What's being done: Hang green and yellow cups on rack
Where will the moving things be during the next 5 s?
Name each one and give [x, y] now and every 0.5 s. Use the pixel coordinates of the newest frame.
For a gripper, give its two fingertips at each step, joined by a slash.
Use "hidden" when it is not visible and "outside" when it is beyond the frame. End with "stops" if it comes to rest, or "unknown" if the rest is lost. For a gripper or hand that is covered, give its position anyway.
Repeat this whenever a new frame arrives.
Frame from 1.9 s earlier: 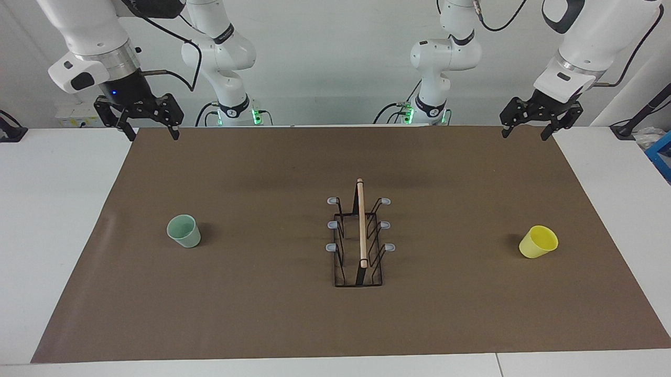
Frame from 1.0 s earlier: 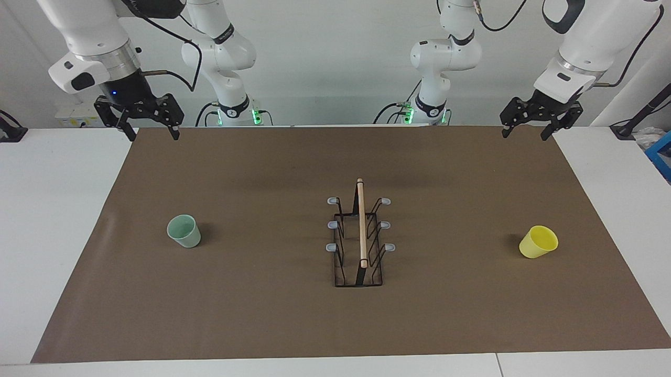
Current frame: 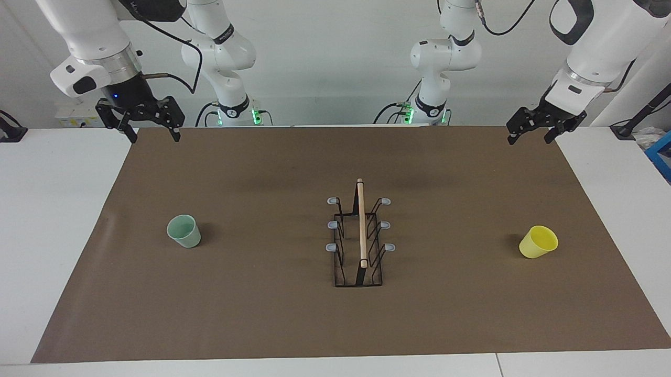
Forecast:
robot's left gripper: [513, 142]/[547, 140] [543, 158]/[567, 149] [572, 186]/[575, 166] [584, 209]/[570, 182] [589, 228]/[567, 202] [567, 241]/[543, 219] [552, 251]/[527, 231] [553, 256]/[526, 237] [548, 260]/[521, 241] stops
robot's right gripper: [136, 140]/[176, 139] [138, 140]/[177, 139] [145, 152]/[184, 151] [153, 181]/[191, 180] [163, 210]/[200, 206] [161, 215]/[191, 199] [160, 221]/[172, 195] [175, 238]/[179, 211] [182, 243]/[183, 216] [191, 239]/[191, 212] [191, 241]/[191, 215]

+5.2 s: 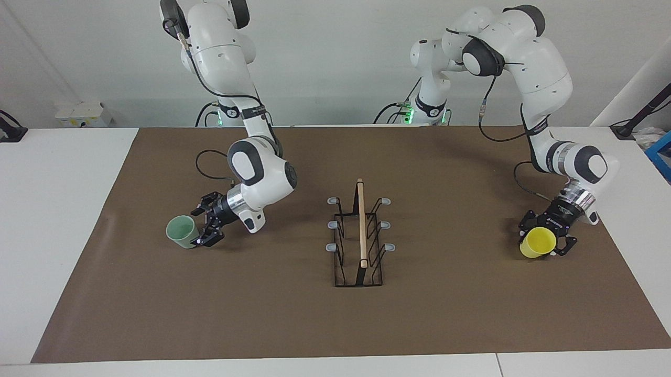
green cup: [182, 231] [183, 231] [181, 228] [181, 229] [177, 229] [176, 228] [174, 227] [172, 222] [194, 213] [221, 208] [239, 195]
yellow cup: [538, 242] [546, 240] [556, 238] [563, 223] [554, 201] [528, 182] [494, 172] [455, 177] [440, 192] [432, 197] [415, 195]
robot's left gripper: [542, 259]/[521, 244] [551, 257]/[529, 243] [562, 256]/[538, 241] [571, 240]/[547, 225] [557, 218]/[537, 203] [531, 199]/[520, 186] [491, 187]/[493, 177] [446, 191]/[458, 184] [432, 204]/[446, 201] [428, 207]/[441, 209] [407, 201]/[421, 205]
robot's right gripper: [192, 242]/[193, 216] [189, 244]/[191, 219] [186, 245]/[188, 221] [184, 249]/[184, 225] [181, 251]/[180, 227] [179, 248]/[178, 233] [178, 248]/[177, 232] [171, 243]/[176, 227] [197, 231]/[206, 216] [224, 225]/[237, 209] [242, 215]/[257, 198]

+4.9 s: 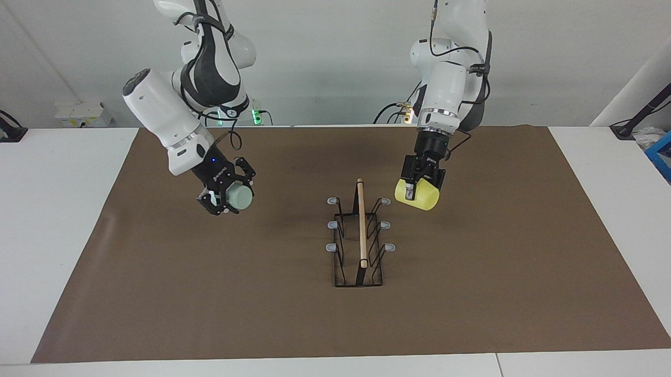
green cup: [237, 196] [248, 193] [285, 185] [305, 186] [319, 189] [324, 193] [329, 197] [335, 204] stops
yellow cup: [417, 194] [408, 198] [400, 200] [391, 197] [385, 196] [383, 199] [379, 209] stops
robot's left gripper: [411, 202]/[424, 206] [401, 206]/[415, 210] [391, 207]/[406, 212] [382, 205]/[398, 209] [376, 204]/[392, 208] [372, 203]/[392, 206] [372, 202]/[397, 204] [396, 198]/[425, 199] [446, 187]/[478, 189] [484, 168]/[521, 171] [505, 149]/[542, 153]
robot's right gripper: [238, 215]/[253, 198] [250, 214]/[267, 196] [289, 201]/[307, 183] [307, 199]/[323, 183] [325, 201]/[340, 185] [328, 205]/[343, 189] [333, 208]/[347, 191] [339, 215]/[352, 199] [340, 219]/[353, 203] stops

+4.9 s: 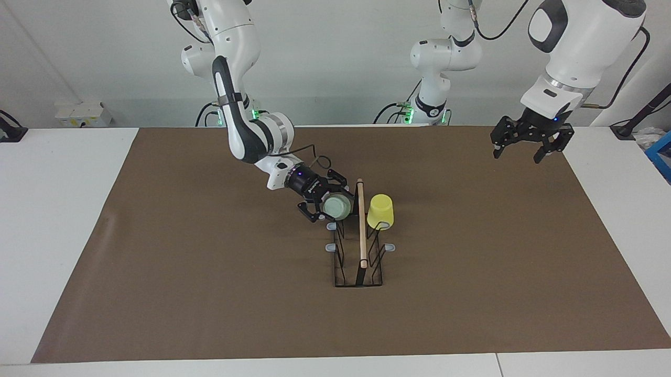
robot's left gripper: [502, 152]/[540, 156] [503, 145]/[540, 149] [505, 138]/[543, 141] stops
robot's right gripper: [336, 221]/[354, 199] [335, 222]/[353, 201] [334, 221]/[354, 200] [322, 214]/[345, 196] [299, 195]/[326, 181] [283, 197]/[312, 184] [259, 203]/[289, 194] [250, 206]/[280, 198] [252, 205]/[283, 197] [268, 202]/[301, 190] [283, 201]/[316, 183]

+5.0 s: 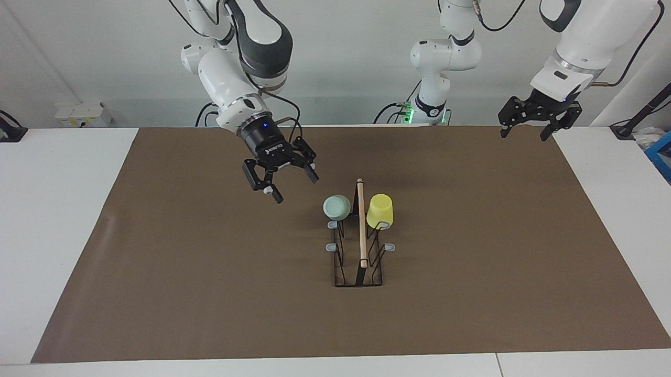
robot's right gripper: [283, 202]/[315, 183] [291, 200]/[319, 177] [291, 204]/[316, 176] [250, 200]/[279, 176] [195, 180]/[228, 167] [158, 149]/[194, 142] [146, 115]/[185, 110] [132, 117]/[170, 114] [136, 127]/[173, 124] [139, 129]/[176, 126] [142, 130]/[179, 127]

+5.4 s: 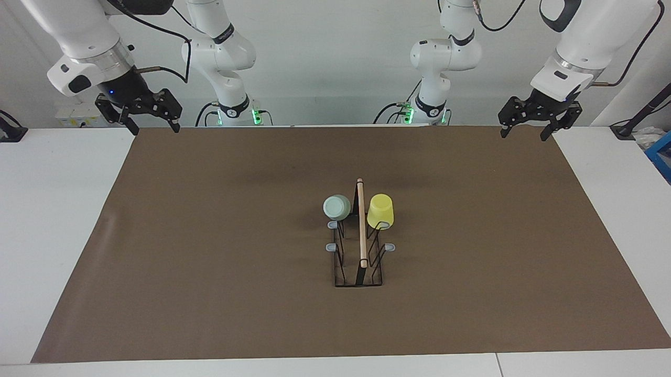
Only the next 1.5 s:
robot's right gripper: [138, 132]/[176, 130] [144, 145]/[183, 142] stops

